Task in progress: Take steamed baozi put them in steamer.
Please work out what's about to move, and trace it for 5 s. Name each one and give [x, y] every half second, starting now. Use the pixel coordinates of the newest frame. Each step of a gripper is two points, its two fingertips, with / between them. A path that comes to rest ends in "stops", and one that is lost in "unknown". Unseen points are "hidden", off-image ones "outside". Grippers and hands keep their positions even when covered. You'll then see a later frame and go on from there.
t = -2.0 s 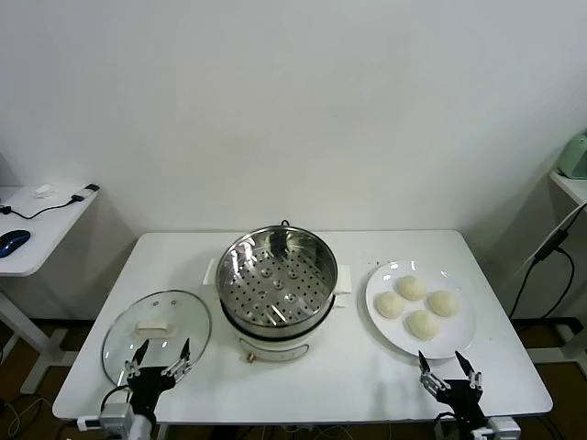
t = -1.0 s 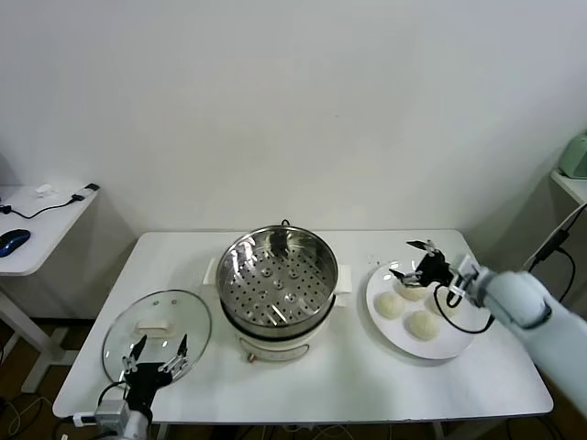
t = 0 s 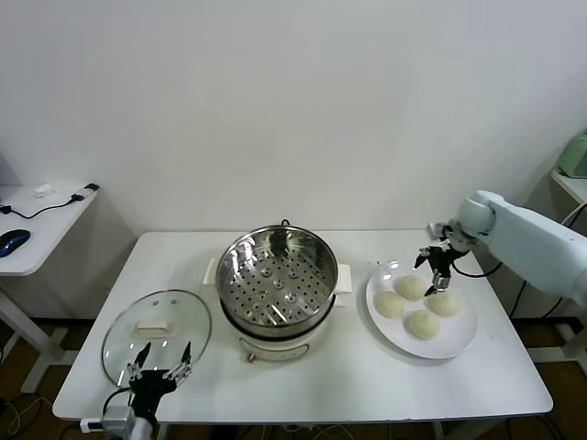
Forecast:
white baozi: [411, 288] [411, 288] [396, 274] [358, 240] [320, 232] [289, 256] [280, 258] stops
robot's left gripper: [151, 344]/[190, 342] [152, 345]/[191, 344] [152, 345]/[191, 344] [160, 342]/[199, 343] [162, 344]/[201, 344] [162, 343]/[200, 344] [162, 343]/[200, 343] [163, 343]/[202, 343] [162, 341]/[201, 341] [164, 347]/[202, 347] [162, 349]/[201, 349]
robot's right gripper: [417, 271]/[425, 299] [411, 276]/[417, 302] [412, 272]/[417, 293] [360, 209]/[374, 230] [290, 244]/[315, 257] [273, 252]/[298, 259] [265, 253]/[295, 263] [294, 224]/[325, 242] [390, 245]/[407, 276] [399, 280]/[407, 311] [392, 291]/[398, 320]

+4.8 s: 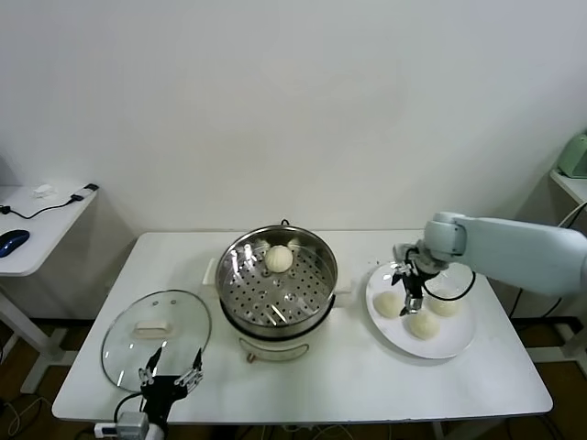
white baozi: [390, 304] [390, 304] [391, 292] [342, 287] [292, 281] [252, 277] stops
robot's left gripper: [161, 348]/[200, 348] [161, 348]/[200, 348] [163, 347]/[202, 348] [163, 341]/[202, 341] [162, 341]/[202, 341] [163, 340]/[203, 341] [163, 339]/[203, 340] [164, 336]/[203, 337] [164, 339]/[204, 339] [160, 341]/[200, 341] [159, 340]/[199, 341]
robot's right gripper: [394, 289]/[400, 319] [392, 292]/[395, 315] [394, 271]/[398, 292] [339, 222]/[342, 246] [272, 254]/[274, 279] [257, 265]/[258, 289] [261, 253]/[265, 285] [364, 238]/[375, 271] [426, 287]/[437, 320] [427, 305]/[434, 336] [423, 311]/[428, 337]

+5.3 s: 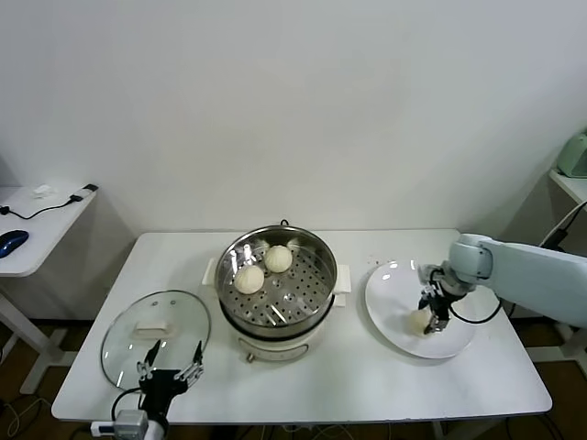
white baozi: [423, 321] [387, 251] [325, 275] [282, 297] [272, 309] stops
white baozi: hidden [443, 302] [443, 302] [443, 302] [443, 302] [443, 302] [443, 302] [443, 302] [443, 302] [441, 297] [388, 238]
robot's right gripper: [420, 306]/[426, 329] [365, 228]/[378, 249] [286, 261]/[312, 273] [265, 301]/[292, 306] [251, 304]/[289, 310] [313, 237]/[345, 257] [430, 245]/[447, 276] [450, 278]/[461, 308] [444, 290]/[452, 318] [441, 283]/[446, 305] [376, 227]/[380, 251]

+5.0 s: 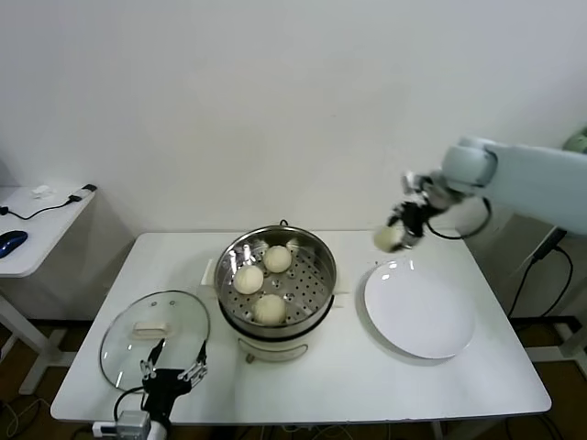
white baozi: [388, 238] [313, 256] [307, 271] [304, 281] stops
robot's left gripper: [164, 339]/[204, 340] [162, 336]/[203, 337] [163, 335]/[203, 336] [163, 337]/[203, 338] [157, 328]/[198, 326] [154, 321]/[194, 320] [142, 315]/[184, 315] [118, 304]/[163, 309] [122, 315]/[151, 330] [129, 322]/[146, 339] [135, 309]/[149, 327]
robot's right gripper: [376, 227]/[380, 251] [315, 251]/[320, 277] [307, 268]/[312, 293] [302, 264]/[308, 296] [298, 206]/[293, 238] [365, 172]/[341, 196] [431, 220]/[401, 230] [447, 304]/[414, 307] [449, 324]/[414, 324] stops

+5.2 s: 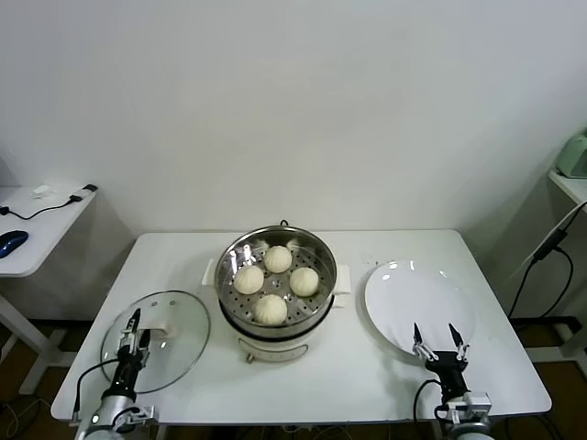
glass lid with white handle: [156, 341] [156, 341] [148, 338] [185, 316] [222, 294] [259, 271] [267, 274] [274, 277] stops
robot's left gripper: [138, 309]/[150, 326] [144, 316]/[148, 322] [140, 314]/[141, 316] [114, 281]/[115, 283] [164, 247]/[166, 249] [241, 242]/[243, 244] [269, 242]/[270, 245] [270, 247]/[270, 249] [268, 246]/[271, 259] [245, 237]/[267, 263] [148, 266]/[189, 278]
robot's right gripper: [448, 327]/[413, 326] [447, 325]/[412, 325] [447, 323]/[412, 322] [451, 319]/[415, 319] [451, 317]/[414, 318] [454, 321]/[417, 322] [459, 320]/[421, 320] [459, 317]/[421, 317] [455, 316]/[417, 317] [452, 315]/[415, 316] [450, 314]/[414, 314]

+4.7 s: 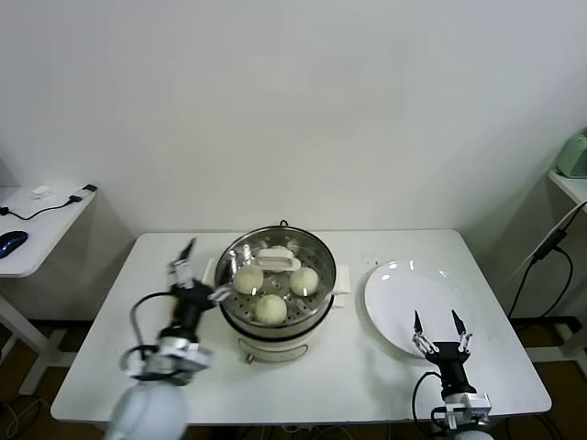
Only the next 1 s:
robot's left gripper: [201, 239]/[235, 260] [132, 283]/[174, 289] [131, 305]/[170, 307]

